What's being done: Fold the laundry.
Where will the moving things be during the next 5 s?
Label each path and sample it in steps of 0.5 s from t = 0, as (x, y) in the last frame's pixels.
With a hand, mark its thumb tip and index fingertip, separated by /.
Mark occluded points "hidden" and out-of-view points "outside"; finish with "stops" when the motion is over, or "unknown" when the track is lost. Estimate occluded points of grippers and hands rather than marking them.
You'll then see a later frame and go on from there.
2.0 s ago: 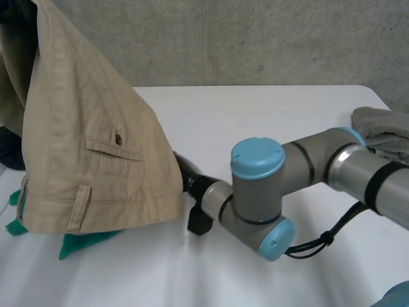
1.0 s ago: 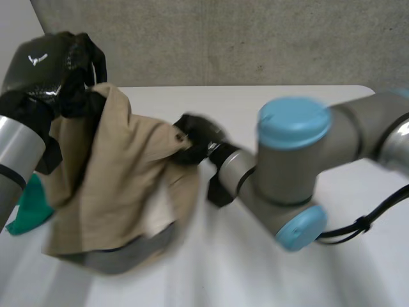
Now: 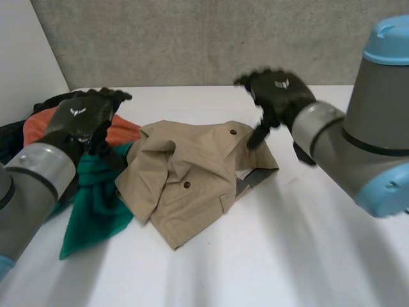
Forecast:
khaki shorts: (192, 173) (192, 173) (204, 150) (214, 182) (214, 182) (212, 182) (210, 180) (215, 166) (204, 83) (247, 155) (252, 164)
left black robot hand: (123, 168)/(132, 97) (144, 178)/(153, 135) (139, 129)/(141, 107) (145, 166)/(153, 114) (128, 248)/(154, 190) (135, 237)/(152, 199) (135, 239)/(151, 205) (121, 174)/(130, 157) outside (111, 55)/(115, 28) (150, 124)/(156, 78)
right black robot hand: (251, 146)/(235, 82) (216, 213)/(220, 162) (275, 82)/(272, 60) (267, 128)/(256, 70) (318, 208)/(275, 158) (276, 209)/(259, 180) (273, 196)/(261, 171) (298, 154)/(286, 133) outside (288, 74)/(281, 59) (277, 104)/(271, 85)

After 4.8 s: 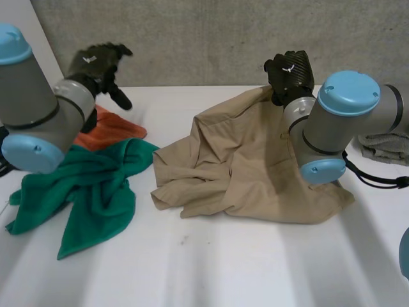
khaki shorts: (252, 163) (252, 165) (251, 170) (251, 171) (248, 168) (220, 155) (219, 178) (219, 179) (219, 177) (226, 191) (228, 179)
left black robot hand: (128, 107)/(132, 54) (183, 150)/(192, 113) (161, 119)/(168, 66) (165, 167)/(182, 112) (180, 188)/(194, 157) (158, 114)/(162, 95) (143, 159)/(155, 118) (150, 238)/(165, 204) (147, 209)/(157, 186) (141, 198)/(150, 181) (136, 193)/(144, 180)
right black robot hand: (275, 102)/(269, 83) (281, 108)/(275, 89) (278, 104)/(270, 57) (310, 167)/(286, 118) (326, 191)/(307, 167) (323, 130)/(317, 120) (273, 168)/(266, 152) (275, 171)/(268, 156) (276, 174)/(271, 160) (299, 180)/(286, 166) (316, 151)/(299, 138)

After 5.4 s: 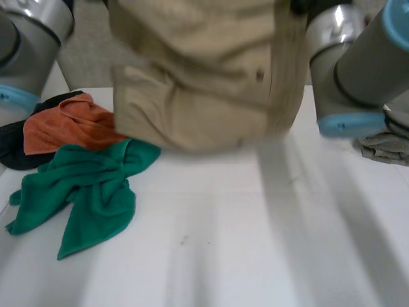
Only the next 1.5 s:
khaki shorts: (208, 70) (222, 133) (231, 150) (229, 148)
left black robot hand: outside (153, 149)/(158, 133) (148, 178)/(155, 164) (148, 161)/(154, 148)
right black robot hand: (294, 9)/(292, 0) (275, 147)/(267, 130) (298, 183)/(288, 146) (284, 210)/(270, 176)

